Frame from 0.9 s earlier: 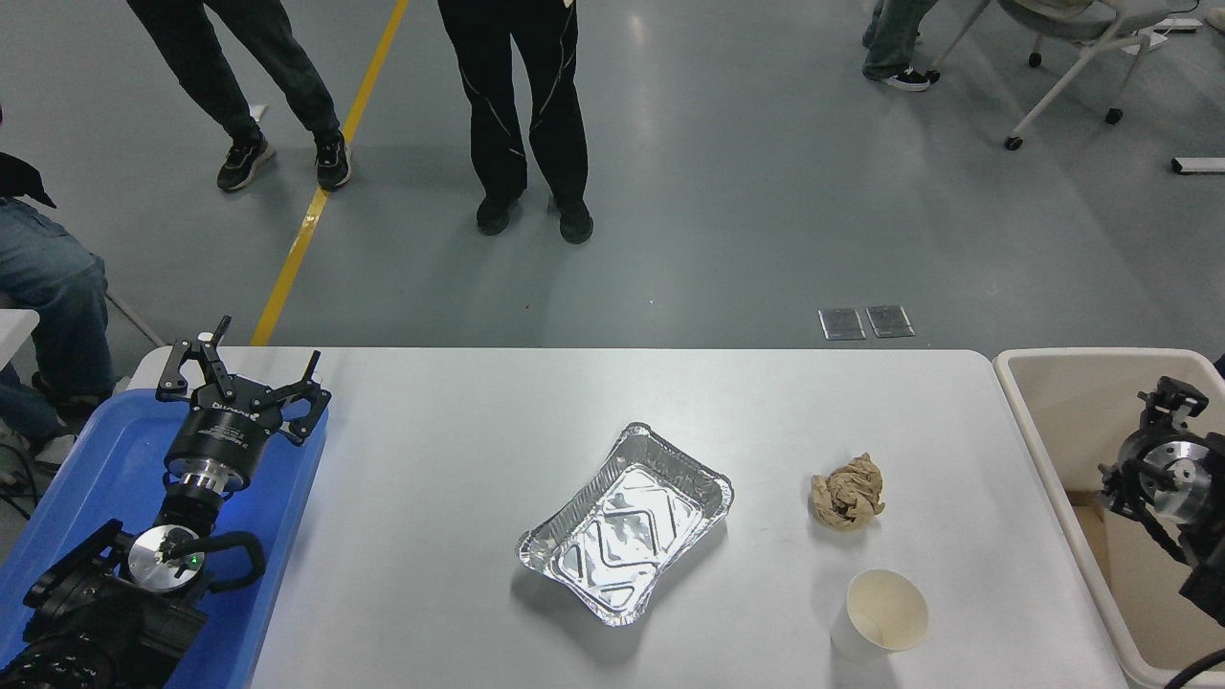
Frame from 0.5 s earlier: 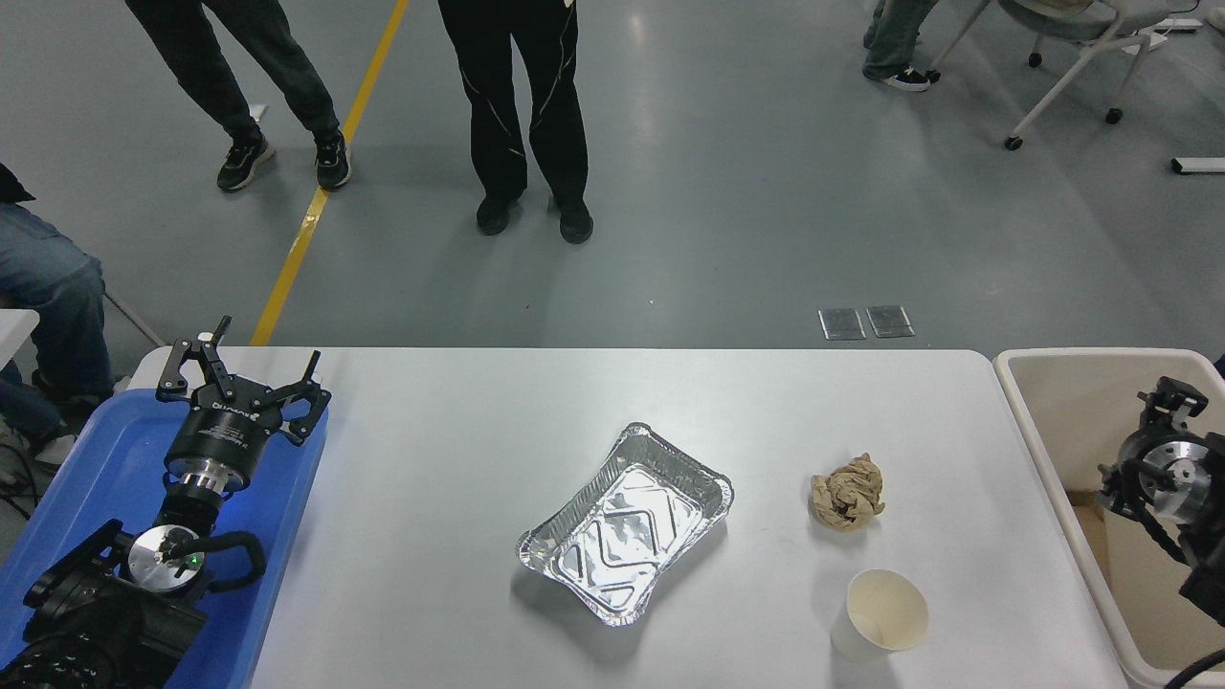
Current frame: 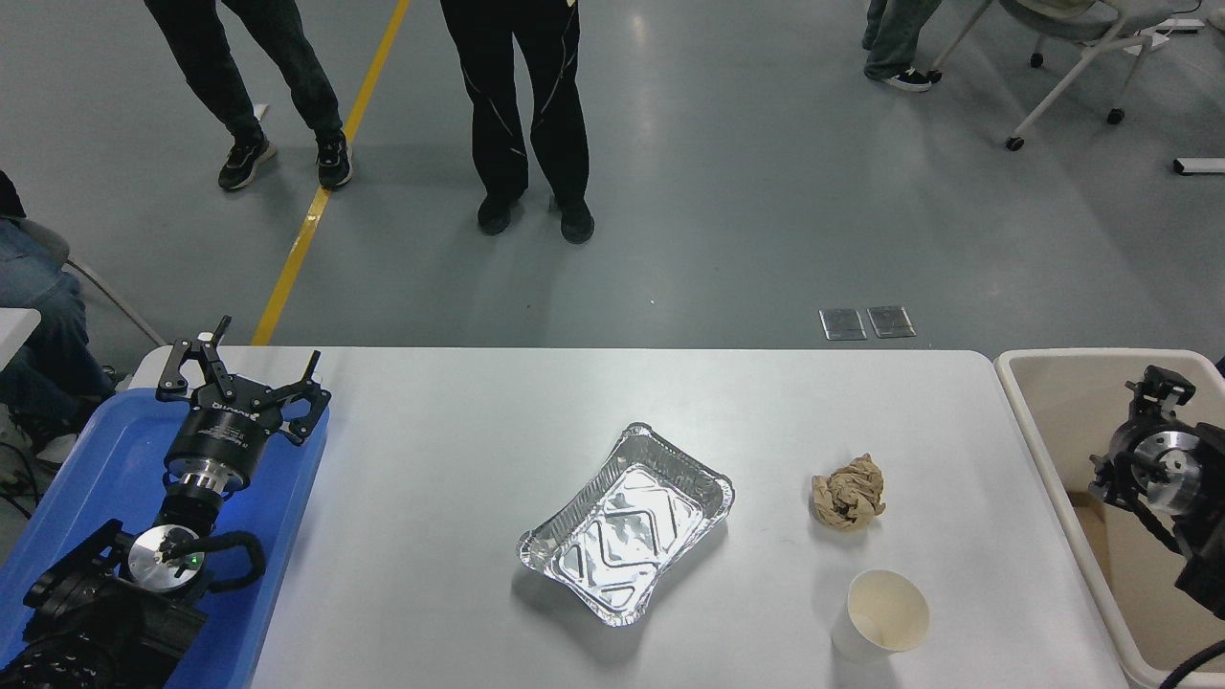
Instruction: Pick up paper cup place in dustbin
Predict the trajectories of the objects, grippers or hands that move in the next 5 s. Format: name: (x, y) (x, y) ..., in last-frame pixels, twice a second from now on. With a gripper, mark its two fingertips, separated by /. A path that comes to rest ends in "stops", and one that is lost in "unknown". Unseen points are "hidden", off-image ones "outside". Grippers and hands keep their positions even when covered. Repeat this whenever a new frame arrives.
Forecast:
robot's right gripper: (1134, 392)/(1100, 459) (1145, 364)/(1113, 433) (1063, 277)/(1065, 352) (890, 314)/(956, 362) (788, 362)/(885, 381) (806, 362)/(918, 358) (860, 409)/(971, 408) (894, 483)/(996, 508) (906, 573)/(998, 606) (889, 590)/(975, 627) (898, 612)/(982, 648)

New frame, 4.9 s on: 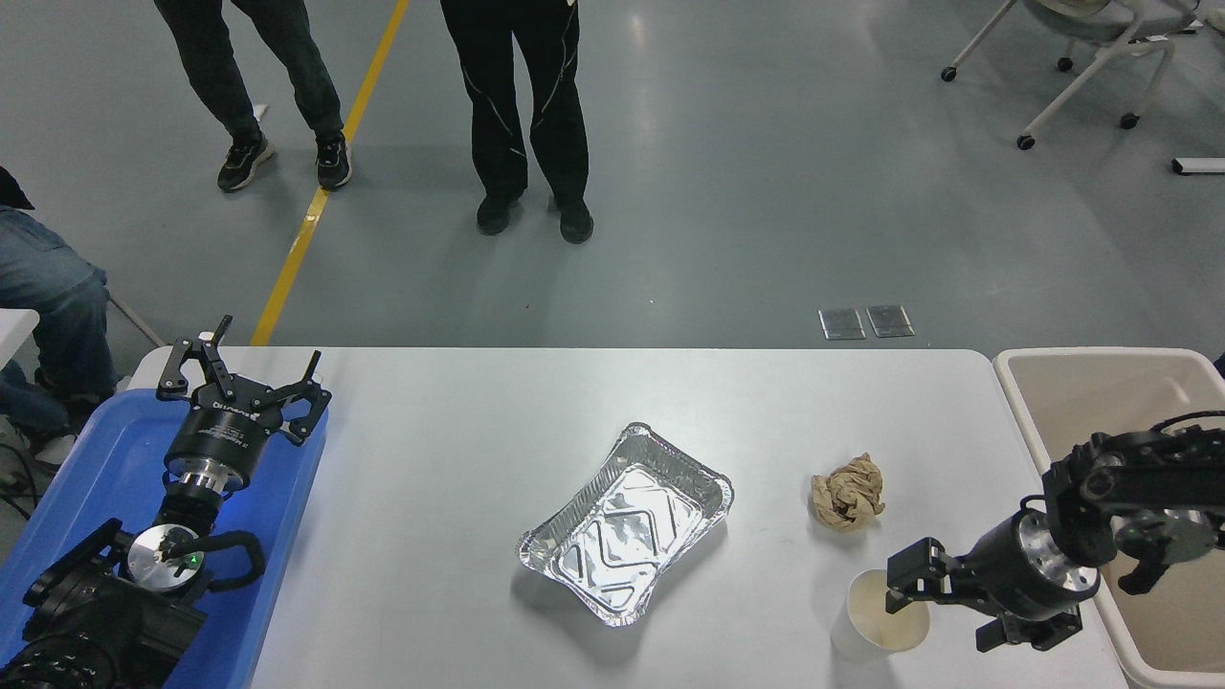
white paper cup: (881, 614) (881, 614) (909, 609) (942, 560) (963, 465) (966, 350) (991, 347) (1062, 379) (1134, 399) (1142, 462) (1101, 517)
robot's right gripper: (895, 607)/(980, 643) (921, 636)/(934, 641) (933, 634)/(933, 634) (954, 605)/(954, 605) (996, 513)/(996, 513) (989, 349)/(989, 349) (1025, 385)/(1025, 385) (1089, 398)/(1089, 398) (1170, 418)/(1170, 418) (1184, 477)/(1184, 477) (1123, 467)/(1184, 533)

